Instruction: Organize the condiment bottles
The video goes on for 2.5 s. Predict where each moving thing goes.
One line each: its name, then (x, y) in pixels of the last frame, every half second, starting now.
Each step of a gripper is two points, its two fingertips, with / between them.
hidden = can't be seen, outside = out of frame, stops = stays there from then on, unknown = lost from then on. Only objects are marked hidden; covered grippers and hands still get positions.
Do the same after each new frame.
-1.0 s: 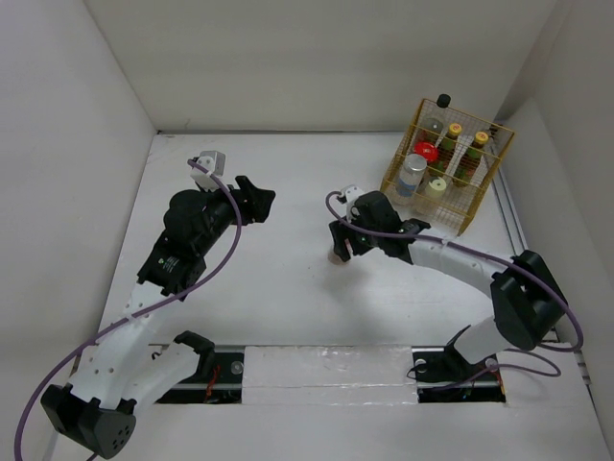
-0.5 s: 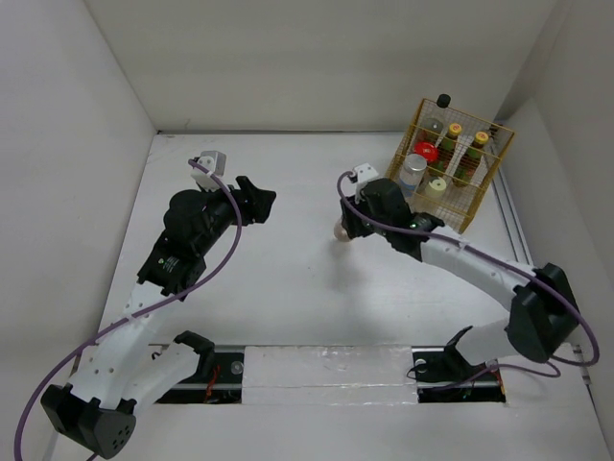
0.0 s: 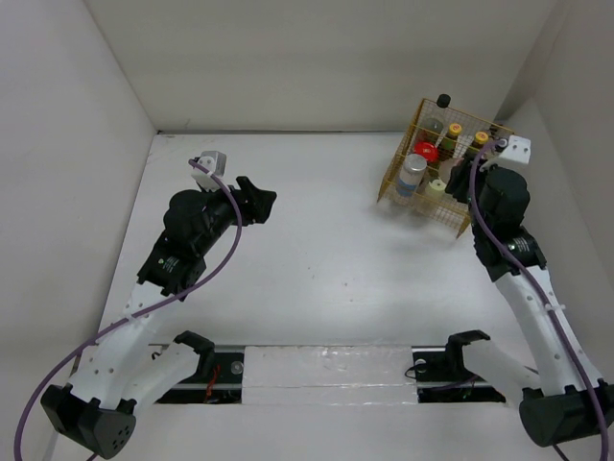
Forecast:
pink-capped spice bottle: (447, 172) (455, 193) (450, 204) (449, 206) hidden (451, 205)
robot's right gripper: (455, 167)/(475, 172) (462, 184)/(480, 190) (453, 193)/(469, 200) (445, 191)/(475, 203) (406, 167)/(439, 162) (341, 224)/(362, 204)

